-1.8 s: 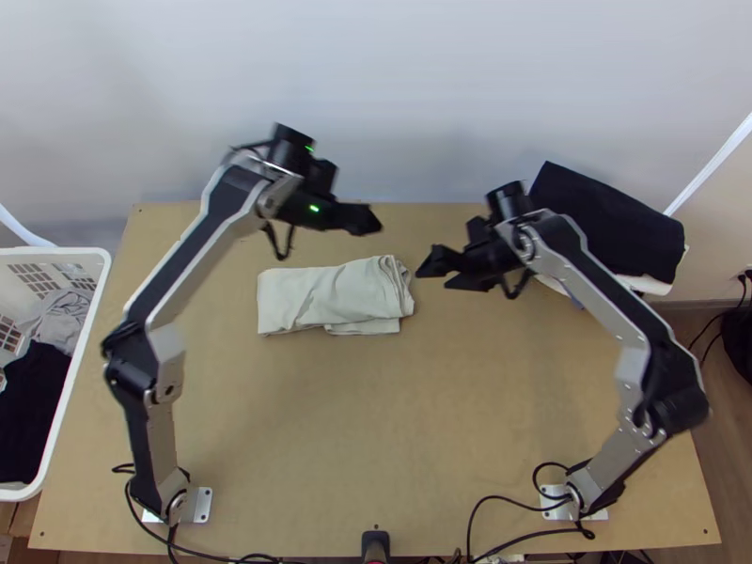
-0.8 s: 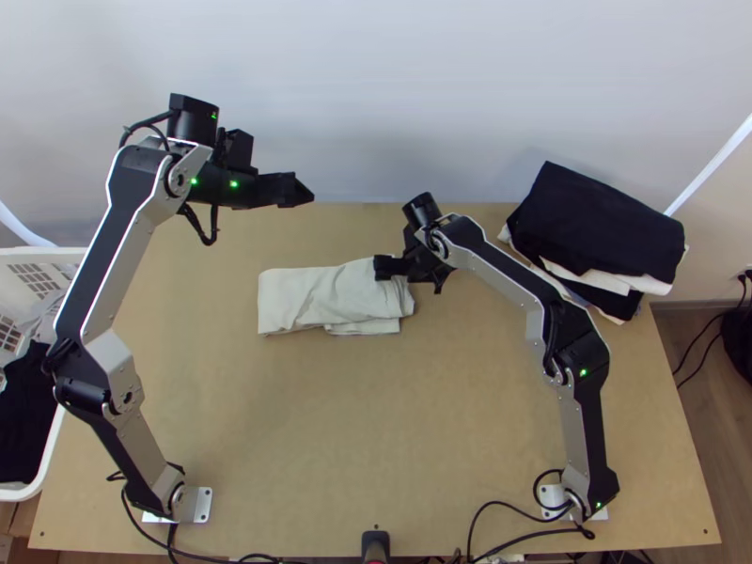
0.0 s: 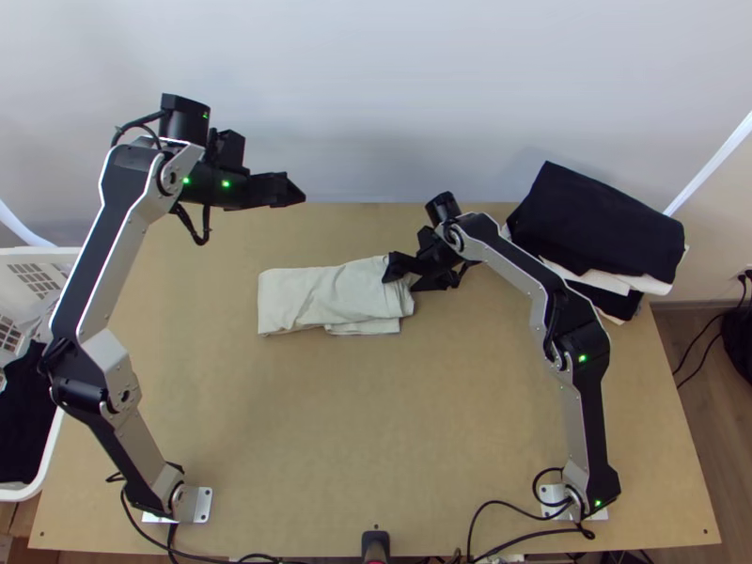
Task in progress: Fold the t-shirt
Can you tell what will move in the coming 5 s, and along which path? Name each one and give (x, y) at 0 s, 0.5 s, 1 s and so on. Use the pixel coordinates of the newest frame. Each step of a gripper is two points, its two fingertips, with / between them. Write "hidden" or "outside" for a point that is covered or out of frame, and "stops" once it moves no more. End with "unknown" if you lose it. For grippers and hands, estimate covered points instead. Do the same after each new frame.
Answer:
cream t-shirt: (337, 296) (336, 296) (334, 287) (431, 198) (522, 141) (577, 135) (580, 159) (583, 189) (588, 199) (594, 203) (598, 207)
robot's left gripper: (294, 198)/(294, 198) (279, 194)/(279, 194) (269, 192)/(269, 192) (258, 195)/(258, 195) (254, 198)/(254, 198) (251, 198)/(251, 198) (249, 200)/(249, 200) (247, 198)/(247, 198) (248, 203)/(248, 203) (239, 205)/(239, 205) (237, 204)/(237, 204)
robot's right gripper: (396, 283)/(396, 283) (369, 285)/(369, 285) (363, 275)/(363, 275) (428, 165)/(428, 165) (534, 105)/(534, 105) (604, 99)/(604, 99) (608, 116)/(608, 116) (624, 174)/(624, 174) (646, 194)/(646, 194) (696, 218)/(696, 218) (725, 125)/(725, 125)

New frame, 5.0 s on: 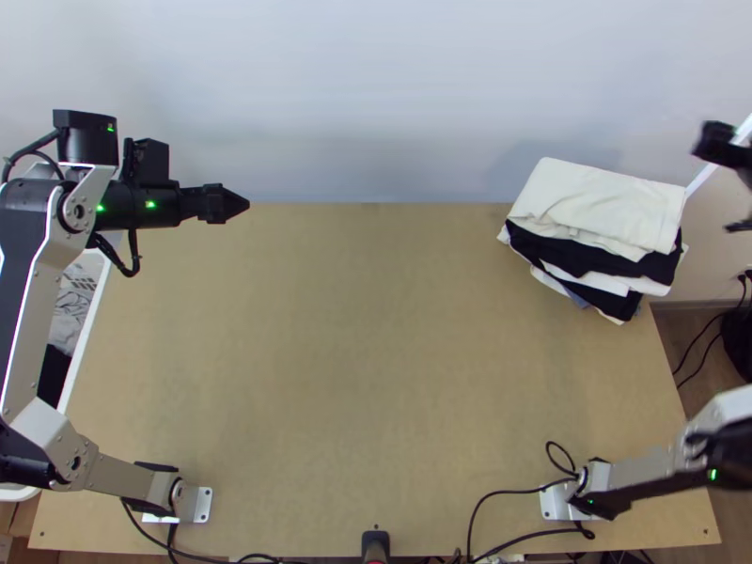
cream t-shirt: (598, 207) (602, 208) (612, 213) (603, 210) (605, 210) (607, 208) (610, 205) stops
robot's left gripper: (237, 204)/(237, 204) (225, 200)/(225, 200) (223, 200)/(223, 200) (223, 201)/(223, 201) (205, 202)/(205, 202) (166, 196)/(166, 196) (83, 153)/(83, 153) outside (19, 289)/(19, 289) (102, 335)/(102, 335) (132, 346)/(132, 346)
robot's right gripper: (725, 125)/(725, 125) (638, 182)/(638, 182) (655, 206)/(655, 206) (671, 148)/(671, 148) (607, 167)/(607, 167) (613, 178)/(613, 178) (680, 122)/(680, 122) outside (692, 298)/(692, 298) (603, 322)/(603, 322) (585, 337)/(585, 337)

